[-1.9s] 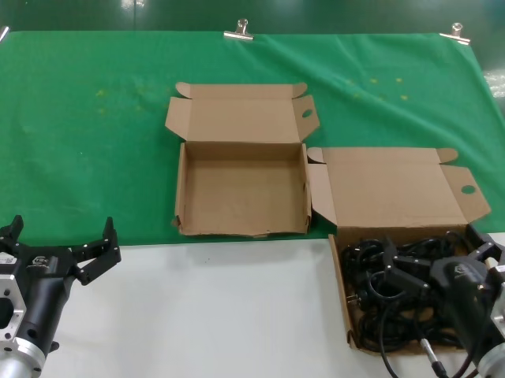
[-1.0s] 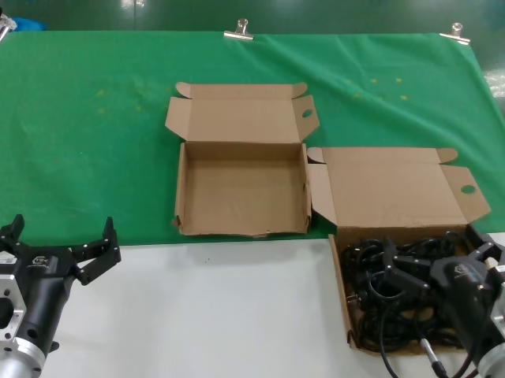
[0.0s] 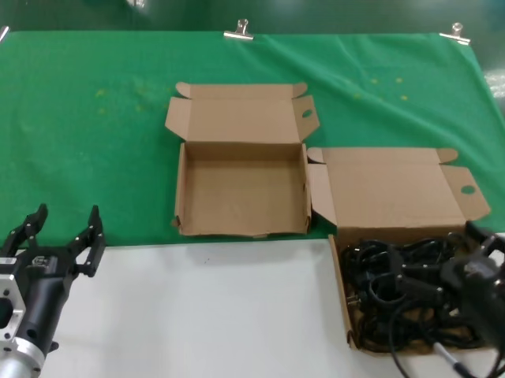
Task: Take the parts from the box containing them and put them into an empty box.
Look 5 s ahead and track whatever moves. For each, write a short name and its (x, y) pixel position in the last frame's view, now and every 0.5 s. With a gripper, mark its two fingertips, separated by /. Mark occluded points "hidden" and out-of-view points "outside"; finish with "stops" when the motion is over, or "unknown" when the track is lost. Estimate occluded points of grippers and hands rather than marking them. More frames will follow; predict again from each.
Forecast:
black bundled power cord: (417, 276) (417, 276) (417, 276) (417, 276) (417, 276) (417, 276) (417, 278) (417, 269) (419, 247) (391, 221) (317, 195)
left gripper: (43, 205)/(95, 206) (60, 202)/(81, 203) (68, 202)/(75, 202) stops
right gripper: (391, 246)/(467, 223) (411, 227)/(476, 172) (447, 296)/(448, 194) (450, 310)/(438, 220) (425, 316)/(410, 232) (416, 305)/(403, 243) (419, 286)/(414, 265) (422, 274)/(419, 263) (424, 247)/(421, 236) (395, 220)/(393, 209) (320, 196)/(319, 186)

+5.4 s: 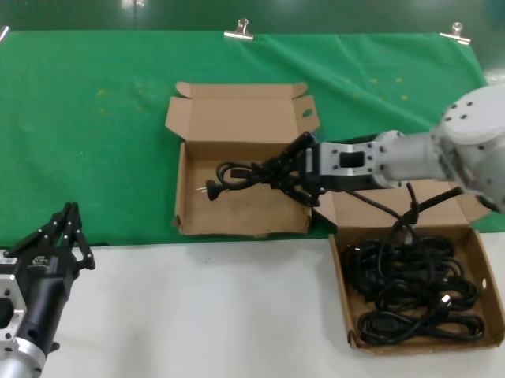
left gripper: (68, 202)/(75, 202) (68, 202)/(75, 202) (68, 202)/(75, 202) (68, 202)/(75, 202) (68, 202)/(75, 202) (63, 203)/(80, 203) (54, 203)/(88, 204) (36, 207)/(101, 208) (23, 213)/(108, 215) (19, 216)/(109, 217) (18, 217)/(110, 218)
right gripper: (260, 177)/(260, 168) (253, 179)/(252, 166) (246, 181)/(244, 165) (246, 194)/(249, 149) (254, 194)/(258, 129) (255, 198)/(264, 126) (248, 208)/(269, 137) (250, 219)/(291, 152) (273, 228)/(328, 178) (319, 236)/(387, 202) (354, 240)/(430, 217)

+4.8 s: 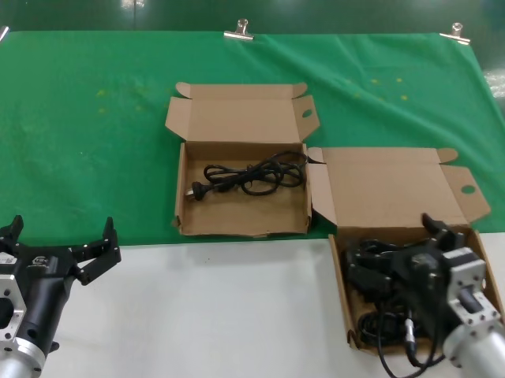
right gripper: (350, 240)/(425, 216) (361, 240)/(439, 220) (373, 240)/(453, 224) (383, 240)/(465, 227) stops

